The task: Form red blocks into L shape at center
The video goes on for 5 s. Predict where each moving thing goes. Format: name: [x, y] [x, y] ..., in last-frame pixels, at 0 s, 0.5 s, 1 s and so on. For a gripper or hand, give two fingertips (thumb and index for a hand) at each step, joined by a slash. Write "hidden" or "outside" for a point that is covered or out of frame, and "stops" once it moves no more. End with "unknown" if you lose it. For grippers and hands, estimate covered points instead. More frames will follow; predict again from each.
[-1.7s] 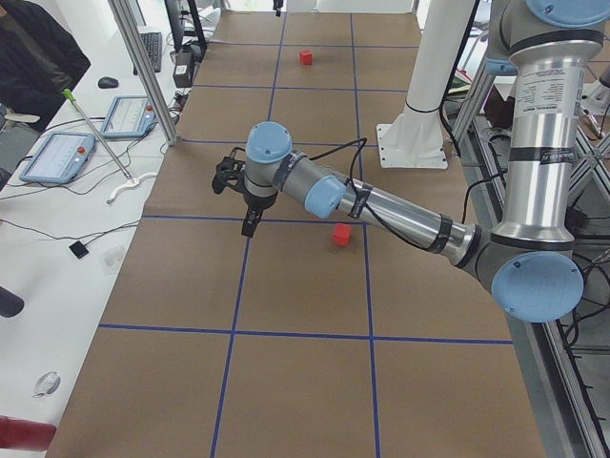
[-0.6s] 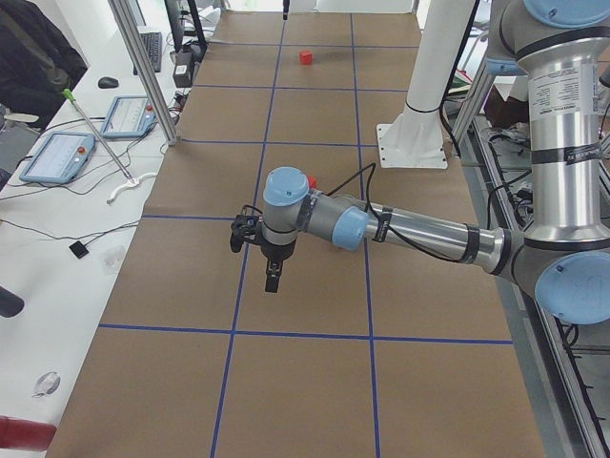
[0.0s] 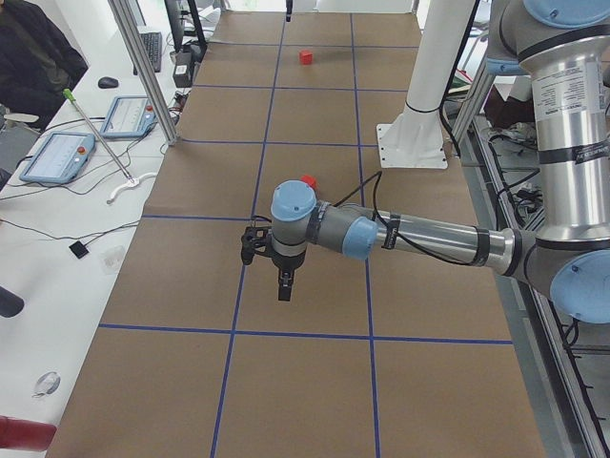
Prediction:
red cube: [306, 57] [306, 57] [306, 57] [306, 57] [306, 57] [303, 67] [299, 86] [294, 105] [293, 121] [299, 132] [301, 138]
robot's left gripper: [284, 297]/[287, 267] [286, 294]/[289, 263] [286, 291]/[290, 261] [286, 290]/[289, 259] [285, 288]/[289, 258] stops
robot's right gripper: [289, 22]/[288, 15] [297, 37]/[294, 30] [305, 52]/[301, 44] [308, 56]/[304, 48] [310, 60]/[306, 52] [306, 63]/[303, 58] [290, 71]/[291, 65] [289, 107]/[291, 101] [295, 132]/[298, 126] [300, 140]/[302, 134] [304, 144]/[305, 138]

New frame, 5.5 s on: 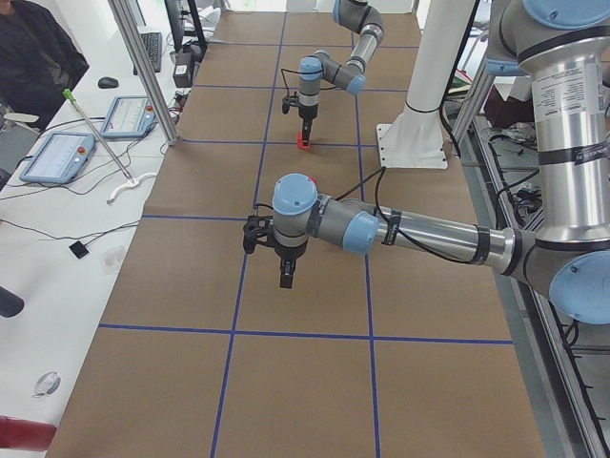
red cube: [307, 186] hidden hidden hidden [307, 186] [307, 186] [307, 186] [307, 183] [306, 180] [301, 170] [287, 146]
robot's left gripper: [286, 283]/[290, 252] [286, 266]/[291, 236] [286, 219]/[286, 193] [297, 191]/[299, 171] [305, 185]/[310, 168] [304, 186]/[316, 172] [301, 187]/[314, 175] [299, 188]/[312, 176] [302, 190]/[311, 181] [297, 173]/[303, 165] [280, 147]/[283, 139]
robot's right gripper: [305, 146]/[307, 138] [300, 138]/[302, 127] [290, 100]/[293, 92] [291, 82]/[292, 74] [291, 81]/[293, 73] [291, 82]/[293, 73] [291, 82]/[293, 74] [291, 82]/[293, 74] [291, 83]/[293, 74] [290, 82]/[292, 73] [286, 75]/[288, 66]

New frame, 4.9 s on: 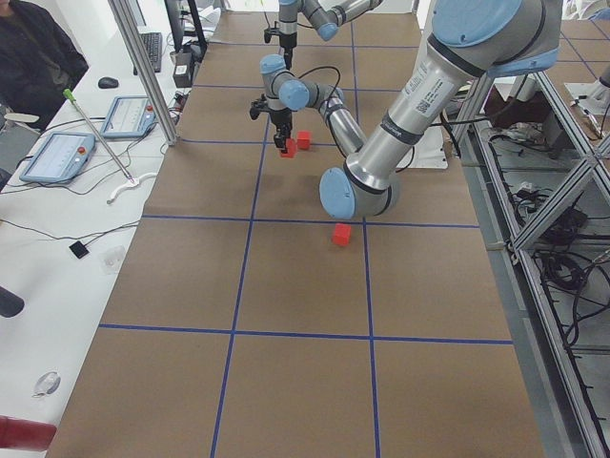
red cube: [288, 148] [285, 138] [284, 131] [287, 133] [289, 135] [290, 137] [291, 138] [293, 137] [294, 138] stops
person's hand: outside outside [75, 57]/[78, 63] [69, 44]/[68, 49] [66, 35]/[61, 40] stops
robot's left gripper: [283, 151]/[287, 142] [273, 137]/[275, 129] [284, 136]/[285, 128] [287, 138]/[288, 130] [288, 140]/[289, 132] [289, 143]/[289, 135] [290, 143]/[291, 135] [291, 142]/[292, 134] [294, 145]/[294, 137] stops

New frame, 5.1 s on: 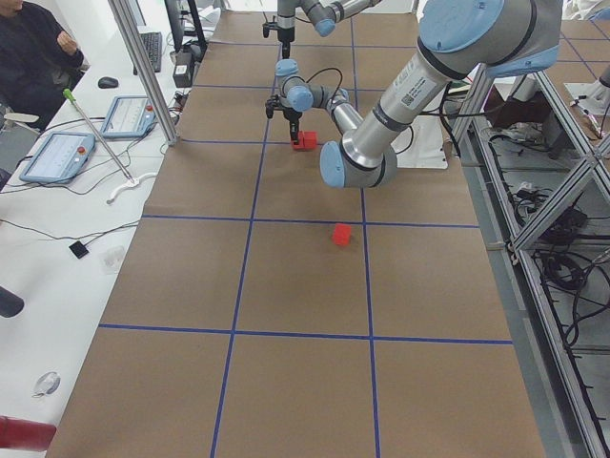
robot's left gripper: [296, 145]/[297, 136] [297, 144]/[298, 136] [298, 145]/[299, 133] [297, 144]/[299, 129] [303, 172]/[307, 155] [313, 208]/[321, 190] [323, 228]/[330, 209] [325, 238]/[330, 218] [329, 237]/[335, 216] [338, 238]/[345, 218] [339, 240]/[346, 221]

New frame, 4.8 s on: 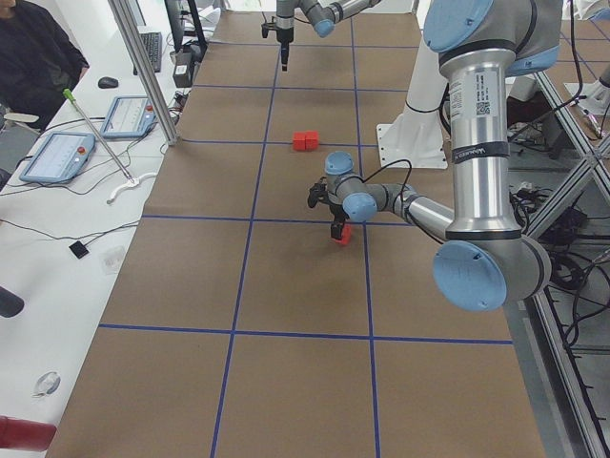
red cube: [341, 234] [340, 232] [336, 222] [324, 198] [311, 174] [302, 155] [302, 151] [300, 149] stops
robot's left gripper: [338, 239]/[346, 220] [340, 240]/[346, 225] [330, 231]/[333, 219] [306, 199]/[301, 189] [303, 171]/[291, 167] [310, 154]/[298, 153] [309, 150]/[297, 150] [308, 149]/[295, 149] stops

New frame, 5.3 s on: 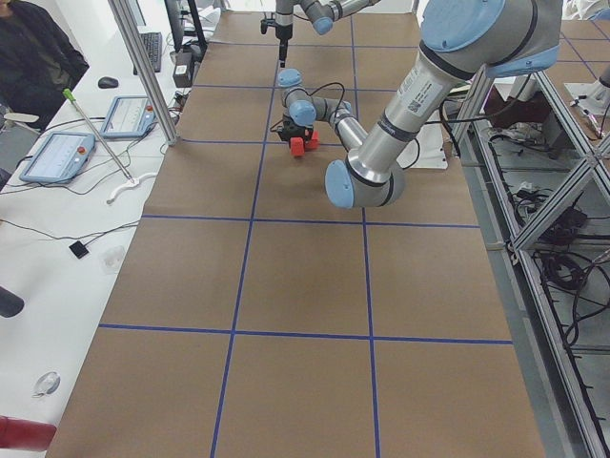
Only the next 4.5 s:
robot's left gripper: [304, 147]/[292, 147] [304, 147]/[292, 147] [305, 147]/[292, 147] [305, 147]/[293, 147] [306, 147]/[294, 147] [310, 144]/[289, 145] [312, 146]/[291, 146] [329, 172]/[307, 166] [316, 210]/[300, 194] [300, 266]/[294, 239]
robot's right gripper: [283, 68]/[284, 59] [283, 68]/[284, 59] [283, 68]/[284, 59] [283, 68]/[284, 59] [282, 68]/[284, 59] [282, 68]/[284, 59] [282, 68]/[284, 59] [280, 63]/[282, 54] [279, 47]/[281, 39] [283, 29]/[283, 21]

